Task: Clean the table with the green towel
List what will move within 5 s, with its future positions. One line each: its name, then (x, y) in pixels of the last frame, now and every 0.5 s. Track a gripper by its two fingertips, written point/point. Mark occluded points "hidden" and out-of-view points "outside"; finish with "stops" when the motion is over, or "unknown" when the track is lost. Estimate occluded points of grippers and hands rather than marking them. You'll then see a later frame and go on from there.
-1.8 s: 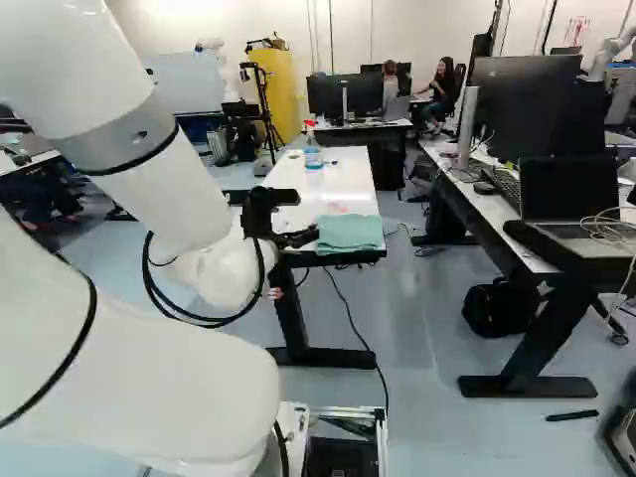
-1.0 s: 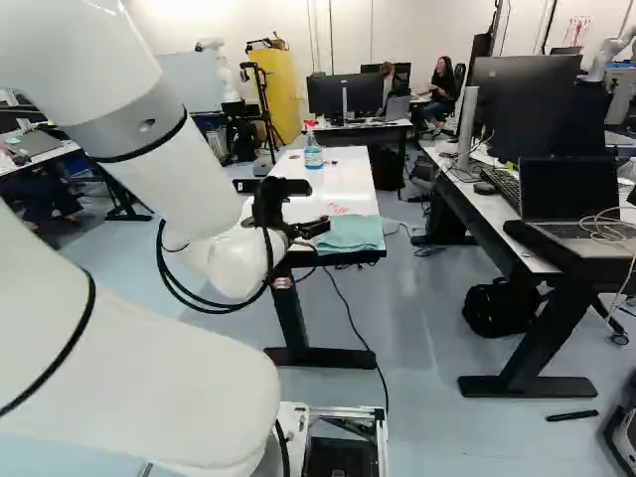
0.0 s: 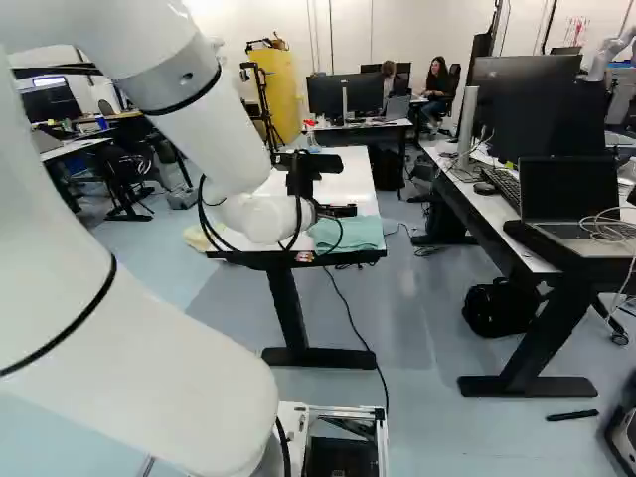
green towel: (349, 234) (349, 234) (349, 234) (349, 234) (349, 234) (349, 234) (347, 233) (346, 232) (344, 231) (336, 227) (327, 223)
robot's right gripper: (313, 206)/(354, 210) (320, 213)/(361, 218) (326, 221)/(366, 228) (333, 217)/(371, 223) (333, 220)/(371, 226) (334, 221)/(370, 227) (349, 225)/(357, 227) (352, 222)/(353, 222) (348, 212)/(349, 213) (333, 205)/(334, 205) (317, 205)/(318, 205)

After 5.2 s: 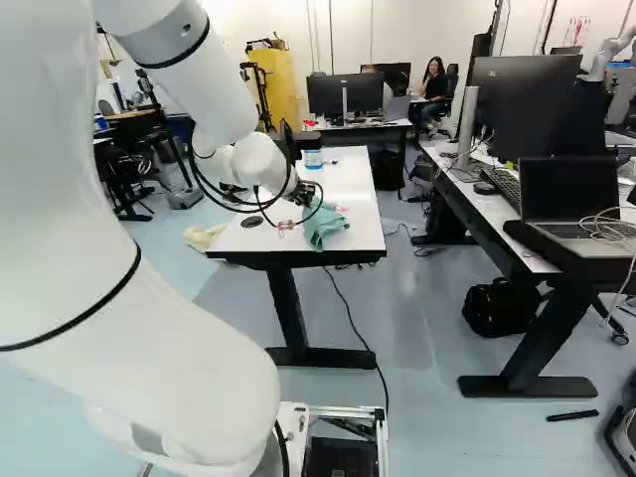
green towel: (323, 223) (309, 223) (293, 223) (282, 224) (284, 226) (286, 229) (286, 230) (286, 229) (290, 229) (299, 227) (303, 229)
robot's right gripper: (311, 205)/(312, 205) (296, 205)/(297, 205) (281, 205)/(282, 205) (269, 205)/(270, 205) (276, 205)/(277, 205) (277, 214)/(279, 214) (279, 223)/(280, 223) (279, 232)/(280, 231) (281, 232)/(282, 232) (294, 226)/(295, 226) (297, 231)/(298, 231)

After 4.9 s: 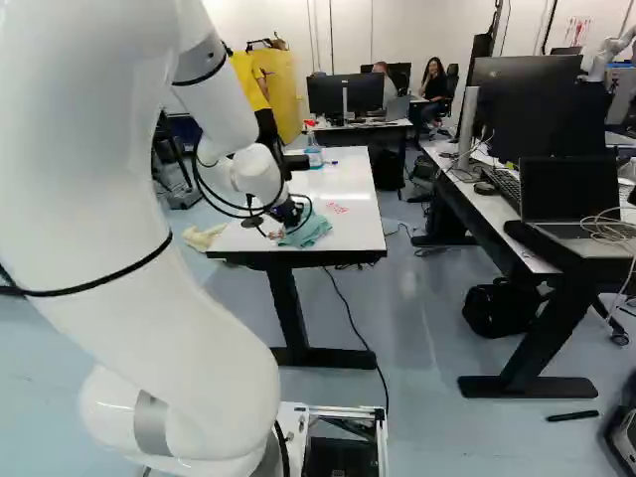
green towel: (305, 229) (296, 233) (290, 233) (288, 226) (286, 219) (296, 218) (307, 220) (309, 227) (303, 230) (297, 233) (291, 236)
robot's right gripper: (298, 230)/(299, 230) (289, 238)/(291, 238) (277, 237)/(278, 237) (276, 229)/(277, 229) (280, 221)/(281, 221) (292, 218)/(293, 218) (302, 222)/(303, 222) (300, 230)/(301, 230) (288, 235)/(289, 235) (286, 227)/(287, 227) (276, 229)/(278, 229)

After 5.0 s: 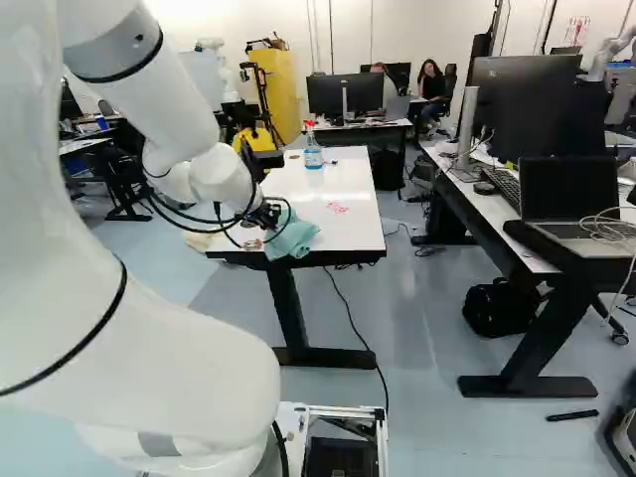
green towel: (291, 236) (285, 238) (282, 238) (283, 231) (286, 219) (296, 208) (310, 199) (324, 194) (333, 195) (336, 201) (337, 206)
robot's right gripper: (276, 229)/(278, 229) (267, 232)/(268, 232) (267, 230)/(268, 230) (275, 213)/(276, 213) (286, 196)/(287, 196) (298, 180)/(299, 180) (314, 176)/(315, 176) (329, 172)/(330, 172) (340, 170)/(341, 170) (341, 180)/(342, 180) (341, 190)/(342, 190)

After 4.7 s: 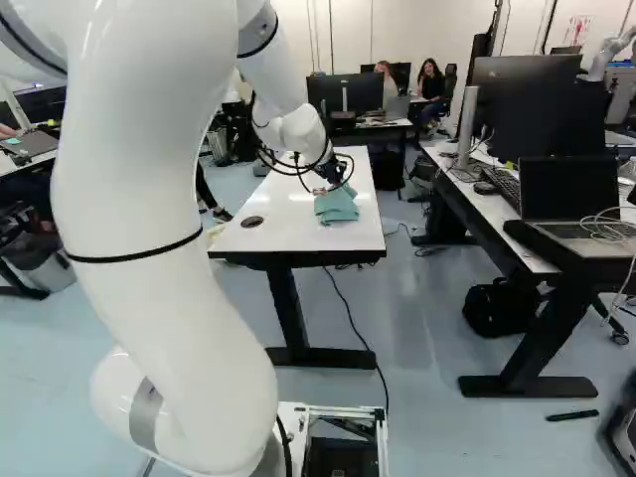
robot's right gripper: (341, 184)/(342, 184) (341, 194)/(342, 194) (342, 203)/(342, 203) (341, 207)/(342, 207) (340, 212)/(341, 213) (346, 211)/(347, 211) (353, 206)/(354, 206) (345, 201)/(346, 201) (335, 197)/(336, 197) (324, 198)/(325, 198) (327, 203)/(328, 204)

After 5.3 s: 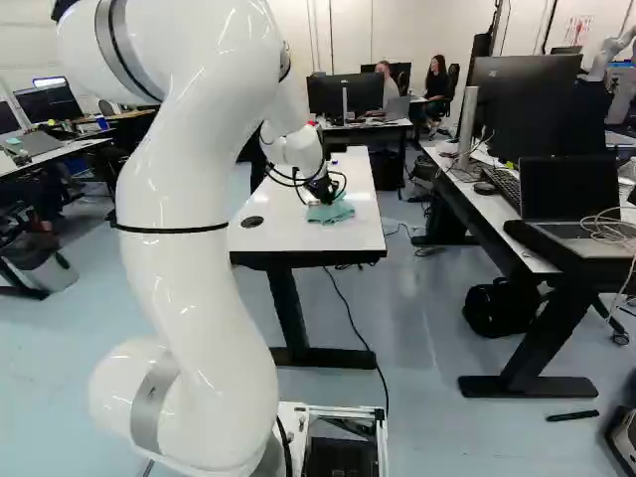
green towel: (331, 211) (341, 214) (352, 216) (354, 211) (346, 206) (338, 202) (331, 202) (328, 207) (331, 212) (333, 216) (333, 218)
robot's right gripper: (332, 206)/(333, 206) (343, 211)/(344, 211) (356, 212)/(357, 213) (357, 206)/(358, 207) (350, 201)/(350, 201) (340, 196)/(341, 196) (329, 197)/(330, 197) (328, 202)/(329, 202) (331, 209)/(332, 209) stops

